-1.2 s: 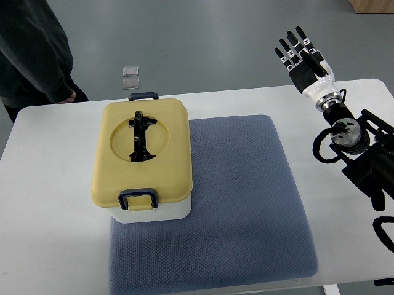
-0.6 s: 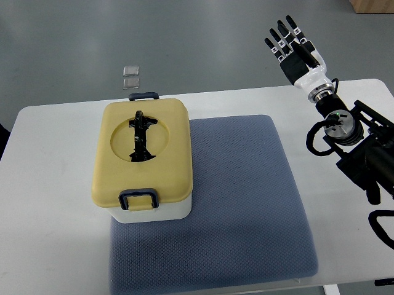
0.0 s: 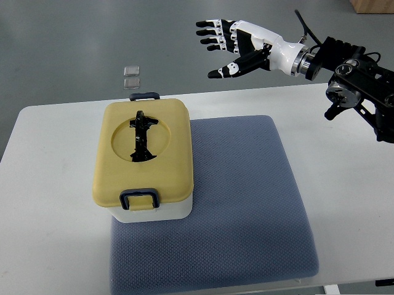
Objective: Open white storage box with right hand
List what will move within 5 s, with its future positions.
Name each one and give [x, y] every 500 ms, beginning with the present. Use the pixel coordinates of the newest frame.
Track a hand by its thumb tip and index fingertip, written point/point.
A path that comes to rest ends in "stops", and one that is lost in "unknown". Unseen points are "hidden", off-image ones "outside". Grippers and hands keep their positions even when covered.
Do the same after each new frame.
yellow lid with black handle: [143, 151] [143, 151] [143, 151] [141, 148] [138, 143] [135, 138] [182, 132] [229, 127] [253, 136] [241, 163] [235, 176]
right white and black robot hand: [209, 75]/[197, 25] [198, 107]/[156, 66] [180, 115]/[132, 79] [163, 115]/[123, 85] [150, 111]/[123, 93] [137, 108]/[124, 100] [187, 104]/[173, 99] [237, 100]/[223, 97] [262, 110]/[249, 107] [251, 139]/[231, 121] [253, 130]/[224, 86]

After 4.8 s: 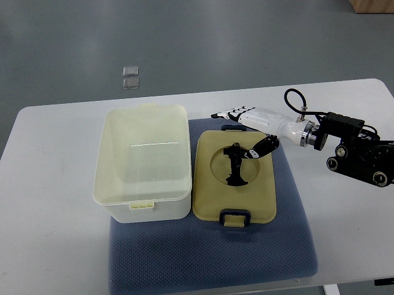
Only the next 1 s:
right white and black robot hand: [244, 155]/[212, 116] [266, 93]/[243, 42] [291, 7]/[280, 0]

